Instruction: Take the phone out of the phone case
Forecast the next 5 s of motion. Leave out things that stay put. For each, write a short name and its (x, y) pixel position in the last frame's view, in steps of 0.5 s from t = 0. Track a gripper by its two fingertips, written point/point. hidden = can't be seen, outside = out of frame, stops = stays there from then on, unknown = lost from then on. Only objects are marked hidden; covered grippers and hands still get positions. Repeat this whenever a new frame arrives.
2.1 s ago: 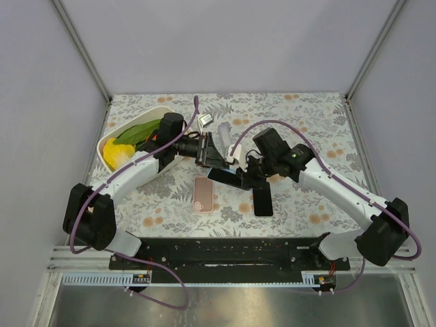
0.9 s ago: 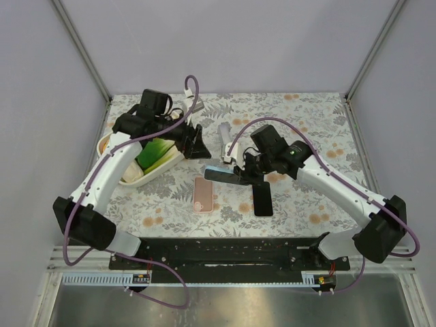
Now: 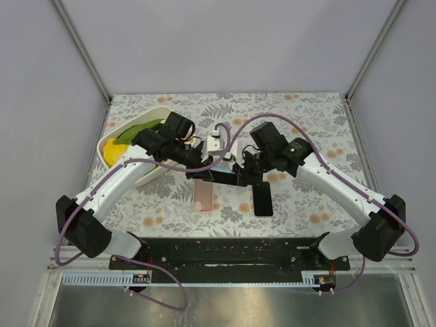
phone in light blue case: (224, 176) (215, 160) (214, 129) (222, 135) (226, 144) (228, 155) (230, 162) (229, 163) (227, 164) (226, 166) (224, 167)
left gripper: (213, 181)/(213, 172) (204, 166)/(201, 162) (205, 142)/(202, 144) (213, 148)/(211, 150) (221, 161)/(218, 160) (223, 172)/(220, 169) (224, 178)/(221, 175) (223, 180)/(220, 176) (220, 180)/(217, 176) (218, 180)/(216, 175) (216, 180)/(214, 175)
right gripper: (238, 184)/(234, 170) (234, 174)/(238, 156) (232, 148)/(240, 134) (229, 140)/(235, 133) (229, 146)/(234, 140) (231, 156)/(235, 148) (233, 162)/(237, 155) (231, 161)/(235, 151) (229, 159)/(232, 148) (228, 160)/(229, 151) (227, 161)/(226, 153)

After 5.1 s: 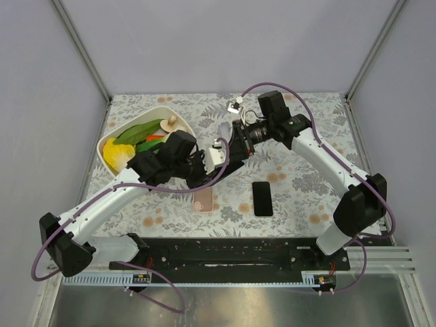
phone in light blue case: (223, 168) (220, 169) (221, 173) (229, 180) (223, 163) (218, 151) (219, 159) (219, 162) stops
left gripper: (215, 180)/(214, 174) (217, 178)/(216, 172) (219, 179)/(218, 174) (221, 185)/(221, 179) (214, 174)/(212, 170) (208, 166)/(205, 163) (208, 172)/(205, 170) (208, 176)/(205, 174) (208, 178)/(205, 175) stops
right gripper: (227, 161)/(225, 154) (226, 161)/(223, 154) (225, 160)/(222, 155) (225, 158)/(225, 155) (239, 159)/(244, 148) (249, 163)/(257, 146) (242, 179)/(242, 158) (237, 172)/(239, 153) (234, 168)/(237, 155) (234, 169)/(237, 158) (235, 171)/(237, 162)

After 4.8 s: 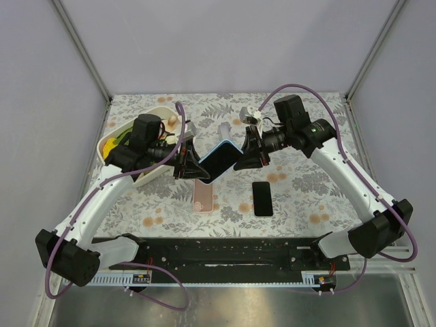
phone in light blue case: (220, 162) (223, 167) (225, 170) (227, 173) (228, 174) (220, 161) (219, 162) (220, 163) (221, 165) (221, 173) (220, 176)
left gripper: (210, 177)/(207, 174) (212, 182)/(210, 179) (214, 185)/(211, 182) (215, 188)/(213, 185) (217, 189)/(214, 186) (210, 176)/(207, 173) (209, 177)/(207, 174) (211, 179)/(208, 176) (212, 181)/(209, 178) (211, 190)/(208, 187) (213, 193)/(210, 190)
right gripper: (234, 169)/(236, 160) (237, 175)/(239, 167) (239, 180)/(242, 173) (242, 186)/(244, 177) (244, 191)/(246, 174) (239, 177)/(239, 165) (236, 164)/(237, 157) (236, 166)/(237, 161) (237, 168)/(239, 163) (239, 178)/(240, 171) (238, 180)/(239, 172)

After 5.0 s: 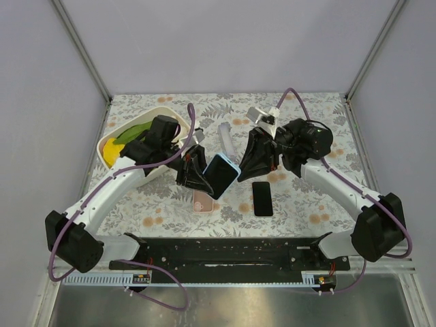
phone in light blue case: (220, 176) (218, 162) (207, 148) (201, 142) (201, 144) (201, 148) (202, 152) (204, 158) (208, 169) (209, 170) (210, 174)
left gripper: (213, 193)/(211, 191) (211, 180)/(208, 177) (202, 167)/(199, 164) (196, 161)/(194, 158) (196, 162)/(193, 160) (195, 165)/(193, 162) (195, 167)/(192, 164) (196, 173)/(193, 168) (199, 182)/(196, 177) (200, 184)/(198, 179) (200, 187)/(198, 182)
right gripper: (238, 181)/(238, 172) (239, 163)/(232, 149) (229, 127)/(219, 120) (223, 89)/(215, 86) (225, 92)/(219, 88) (233, 118)/(224, 115) (243, 143)/(228, 137) (243, 161)/(230, 150) (228, 167)/(229, 148) (228, 170)/(228, 160) (229, 174)/(229, 167)

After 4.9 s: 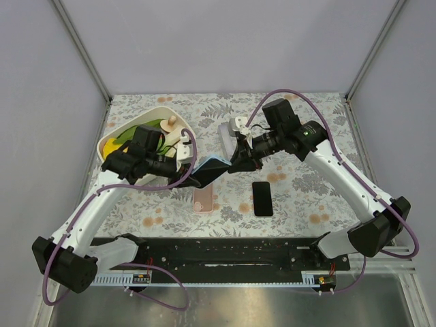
phone in light blue case: (209, 172) (213, 187) (217, 193) (217, 188) (217, 174) (217, 173) (219, 179) (220, 188) (221, 197) (220, 198) (218, 195)
left gripper: (200, 185)/(198, 181) (202, 198)/(200, 193) (207, 203)/(205, 198) (208, 199)/(206, 193) (208, 188)/(206, 183) (210, 187)/(207, 183) (211, 192)/(208, 187) (211, 200)/(209, 194) (211, 207)/(211, 201) stops
right gripper: (228, 172)/(229, 165) (233, 192)/(232, 184) (239, 200)/(237, 193) (238, 199)/(237, 189) (233, 188)/(233, 175) (230, 177)/(231, 170) (233, 183)/(235, 177) (236, 194)/(237, 187) (238, 203)/(238, 195) (238, 205)/(238, 197) (235, 200)/(235, 192)

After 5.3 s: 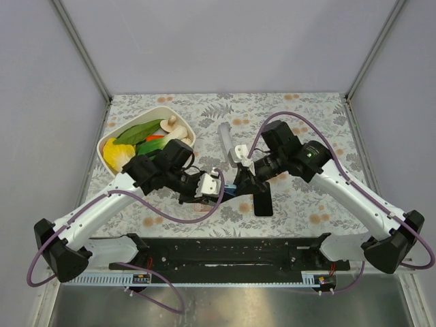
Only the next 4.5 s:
phone in light blue case: (216, 193) (214, 188) (213, 185) (213, 177) stops
left gripper: (212, 203)/(212, 197) (210, 199)/(210, 193) (209, 196)/(209, 190) (209, 189)/(208, 183) (207, 186)/(206, 180) (208, 189)/(206, 183) stops
right gripper: (233, 196)/(232, 188) (229, 189)/(228, 182) (225, 183)/(224, 177) (227, 175)/(228, 166) (239, 182)/(240, 169) (233, 181)/(231, 168) (231, 179)/(230, 167) (231, 177)/(229, 165) (229, 175)/(228, 164) (227, 174)/(226, 163)

